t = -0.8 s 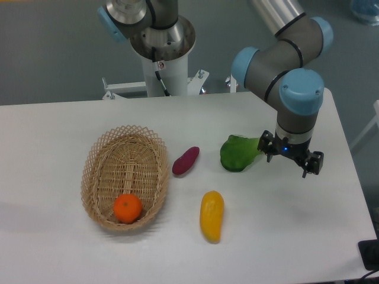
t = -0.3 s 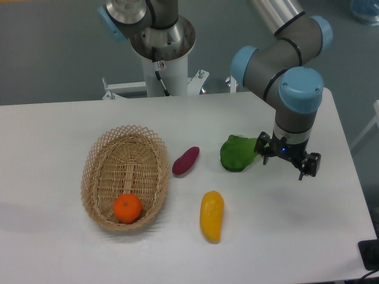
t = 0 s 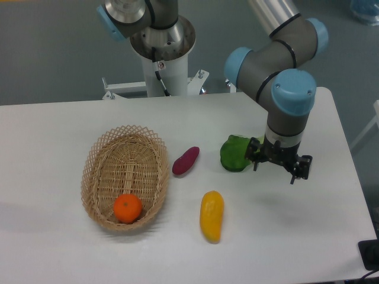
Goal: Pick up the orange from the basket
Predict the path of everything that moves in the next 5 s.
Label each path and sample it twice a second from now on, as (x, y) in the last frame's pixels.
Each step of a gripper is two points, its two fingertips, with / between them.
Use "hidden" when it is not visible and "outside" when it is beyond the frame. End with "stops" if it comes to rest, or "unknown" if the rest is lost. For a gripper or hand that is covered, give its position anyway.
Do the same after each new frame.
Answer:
orange: (128, 208) (128, 208) (128, 208) (128, 208) (128, 208) (128, 208) (128, 208) (126, 206) (140, 202) (177, 196) (224, 184)
gripper: (290, 181)/(257, 169) (263, 189)/(228, 181) (215, 201)/(180, 194) (177, 202)/(142, 198) (154, 202)/(120, 199) (148, 203)/(115, 200) (144, 207)/(112, 203) (137, 207)/(119, 205) (144, 200)/(126, 198) (181, 195)/(164, 195) (235, 184)/(218, 182)

